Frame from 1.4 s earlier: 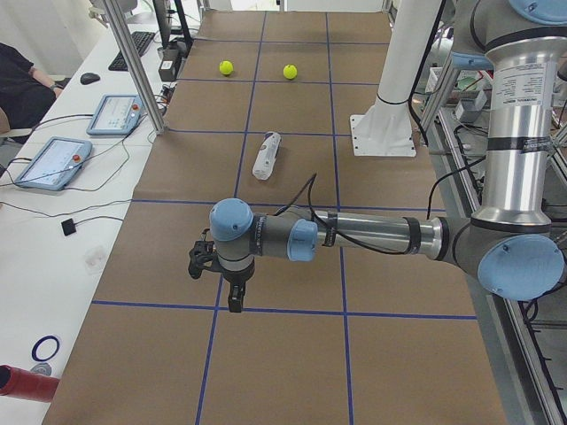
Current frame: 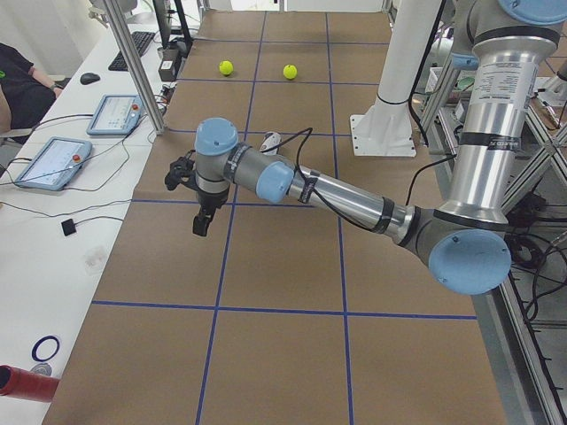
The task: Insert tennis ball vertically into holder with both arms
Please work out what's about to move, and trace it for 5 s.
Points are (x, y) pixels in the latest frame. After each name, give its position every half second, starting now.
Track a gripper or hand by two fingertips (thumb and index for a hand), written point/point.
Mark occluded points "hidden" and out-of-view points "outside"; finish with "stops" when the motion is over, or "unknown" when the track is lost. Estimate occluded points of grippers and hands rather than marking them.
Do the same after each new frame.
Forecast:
robot's left gripper: (204, 236)/(218, 211) (209, 161)/(227, 145) (241, 123)/(262, 115) (256, 116)/(278, 115) (263, 118)/(284, 119) (260, 118)/(280, 122) (261, 119)/(280, 125) (264, 122)/(283, 128) (266, 129)/(285, 134) (265, 133)/(285, 138) (264, 135)/(283, 140)

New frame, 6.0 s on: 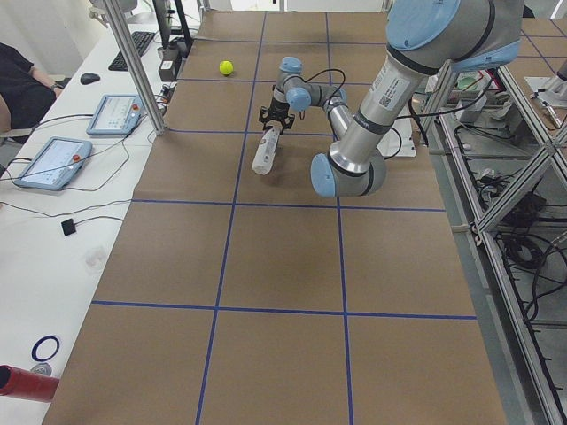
clear tennis ball can: (267, 150) (267, 123) (265, 107) (261, 99) (256, 102) (251, 104) (249, 109) (248, 116) (251, 118) stops
hand on the left: outside outside outside outside outside outside outside outside (9, 68)/(12, 76) (18, 72)/(21, 79) (29, 77)/(32, 84)
robot's left gripper: (265, 130)/(281, 134) (264, 101)/(280, 104) (256, 74)/(272, 74) (250, 73)/(265, 69) (244, 73)/(258, 65) (238, 83)/(252, 73) (236, 95)/(249, 86) (237, 102)/(250, 92) (241, 103)/(254, 93) stops

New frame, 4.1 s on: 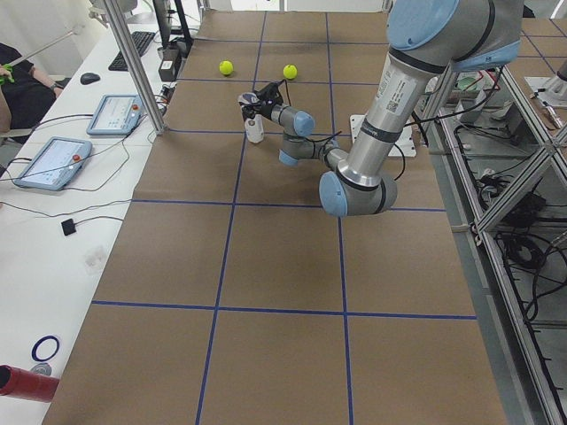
hand on the left: (9, 68)/(12, 76) (20, 73)/(23, 80) (31, 78)/(34, 85) (36, 80)/(38, 87) (37, 81)/(40, 88) (39, 82)/(42, 90) (45, 86)/(48, 94) stops
robot's left gripper: (241, 103)/(254, 93) (242, 103)/(255, 93) (241, 103)/(257, 92) (242, 89)/(258, 77) (242, 94)/(260, 84) (253, 129)/(270, 117) (254, 141)/(271, 128) (253, 143)/(269, 131) (252, 146)/(268, 133) (251, 149)/(267, 137) (251, 150)/(267, 138)
robot's right gripper: (270, 3)/outside (270, 3)/outside (270, 4)/outside (270, 3)/outside (269, 3)/outside (265, 9)/(265, 3) (260, 30)/(263, 24) (270, 51)/(270, 45) (281, 66)/(280, 59) (290, 73)/(289, 65) (293, 77)/(291, 69)

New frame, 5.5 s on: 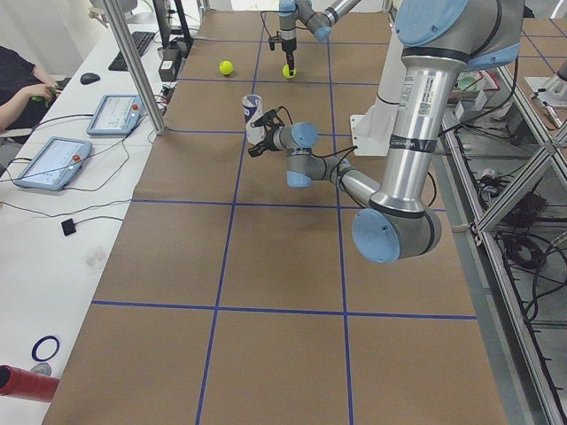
yellow tennis ball: (290, 72) (281, 64) (273, 57) (269, 54) (265, 53) (262, 52) stops
robot's left gripper: (250, 150)/(266, 138) (254, 148)/(270, 136) (262, 142)/(277, 130) (262, 135)/(276, 123) (261, 132)/(275, 121) (260, 132)/(274, 121) (256, 132)/(270, 121) (255, 131)/(269, 119) (251, 130)/(264, 119) stops
robot's right gripper: (293, 77)/(291, 72) (286, 69)/(285, 64) (276, 63)/(275, 58) (271, 60)/(270, 56) (266, 59)/(265, 55) stops

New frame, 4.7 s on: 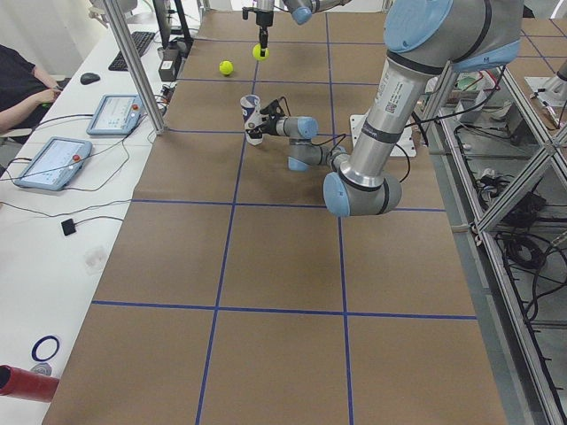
yellow tennis ball: (260, 52) (260, 52) (259, 51) (257, 50) (256, 53) (259, 65) (257, 75) (251, 81) (245, 84) (245, 88) (246, 92)
robot's right gripper: (264, 59)/(263, 55) (264, 59)/(263, 55) (264, 59)/(262, 55) (262, 58)/(261, 54) (258, 55)/(258, 53) (262, 67)/(263, 65) (260, 85)/(261, 81) (251, 86)/(253, 82) (247, 90)/(248, 86) (248, 95)/(250, 90) (249, 97)/(251, 92)

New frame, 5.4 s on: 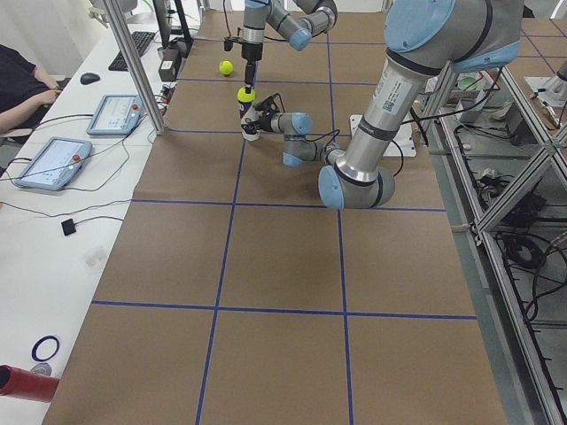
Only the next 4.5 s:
yellow tennis ball: (246, 95) (246, 95) (246, 95) (246, 95) (248, 106) (249, 120) (250, 126) stops
robot's right gripper: (249, 95)/(251, 88) (247, 91)/(249, 84) (244, 88)/(245, 85) (245, 87)/(245, 87) (248, 94)/(248, 94) (244, 88)/(244, 88) (225, 52)/(225, 52) (221, 37)/(221, 35) (222, 48)/(220, 40) (226, 60)/(223, 51)

